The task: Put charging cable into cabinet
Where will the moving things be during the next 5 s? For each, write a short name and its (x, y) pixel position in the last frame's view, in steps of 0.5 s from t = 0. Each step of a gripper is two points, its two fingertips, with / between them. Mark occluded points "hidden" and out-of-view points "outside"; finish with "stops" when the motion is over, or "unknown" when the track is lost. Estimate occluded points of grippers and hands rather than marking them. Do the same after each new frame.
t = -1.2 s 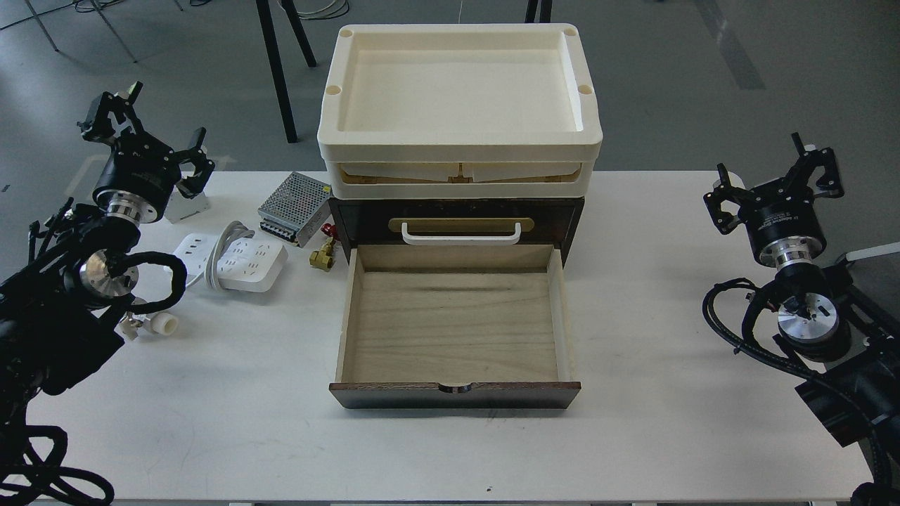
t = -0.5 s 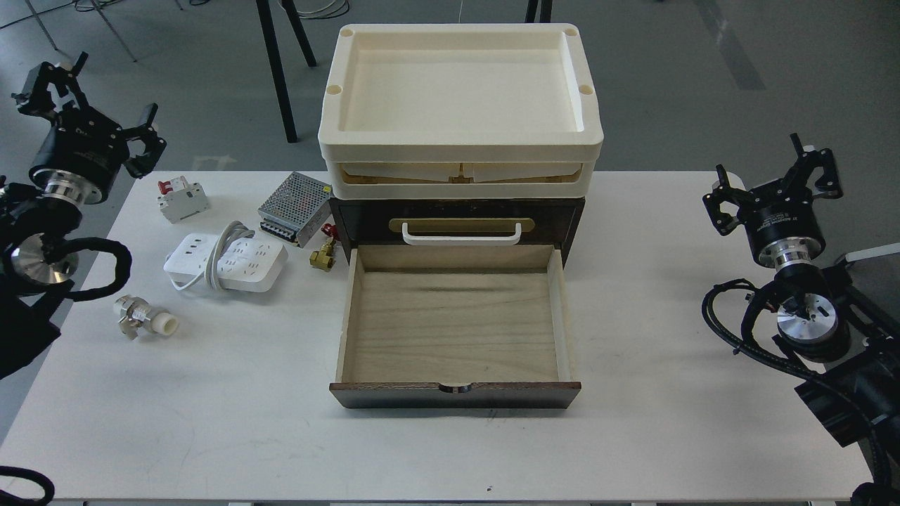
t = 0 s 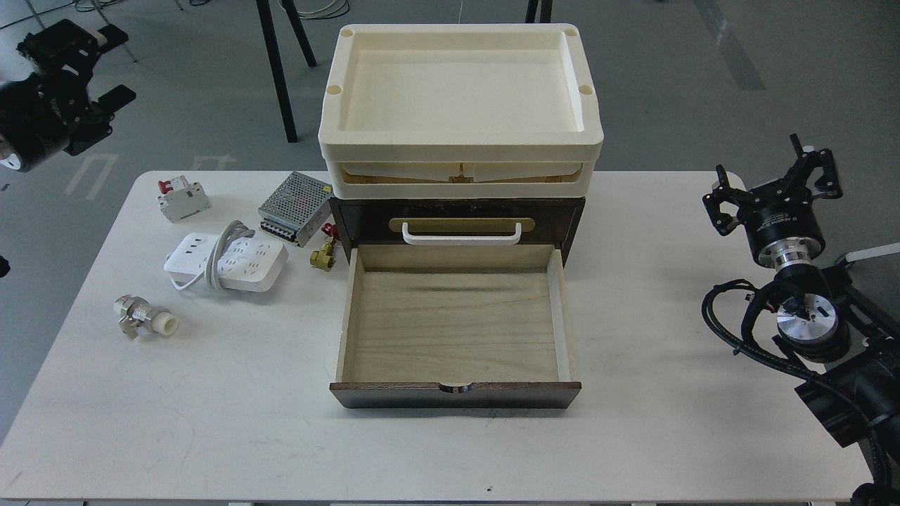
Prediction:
white power strip with coiled cable: (228, 260) (228, 260) (228, 258) (200, 229) (147, 125) (209, 21) (496, 154) (504, 330) (472, 333) (451, 305) (445, 315)
robot's left gripper: (142, 71)/(138, 117) (232, 220)/(191, 209) (228, 255)/(219, 252) (213, 229)/(211, 228) (58, 104)/(56, 103) outside (484, 151)/(483, 149) (472, 354)/(472, 351) (455, 314)/(454, 311) (438, 298)/(431, 282) (477, 308)/(454, 265)

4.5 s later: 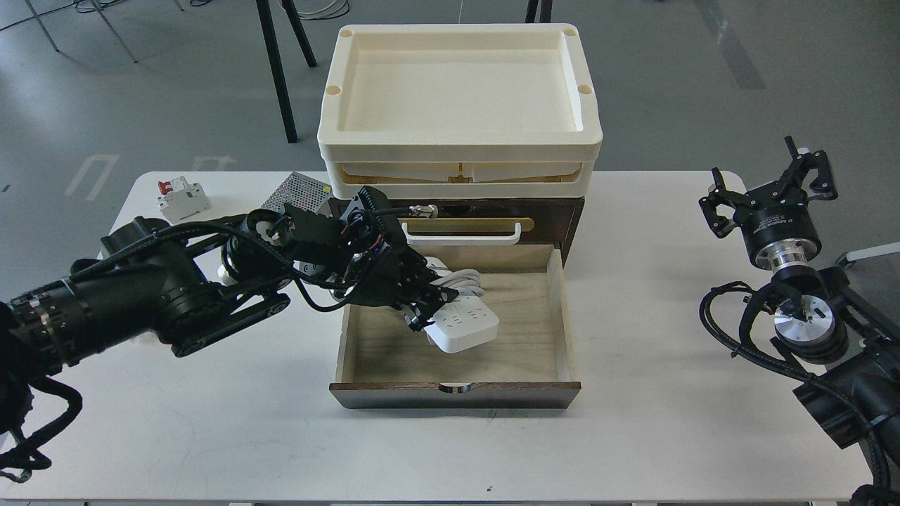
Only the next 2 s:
white power strip with coiled cable: (451, 304) (445, 314) (439, 324) stops
robot's left gripper: (437, 294)/(433, 284) (463, 312)/(442, 268) (462, 12)/(461, 70) outside (111, 98)/(182, 131)
robot's right gripper: (835, 128)/(748, 160) (836, 128)/(749, 160) (837, 127)/(749, 159) (845, 122)/(756, 154) (860, 107)/(767, 140)

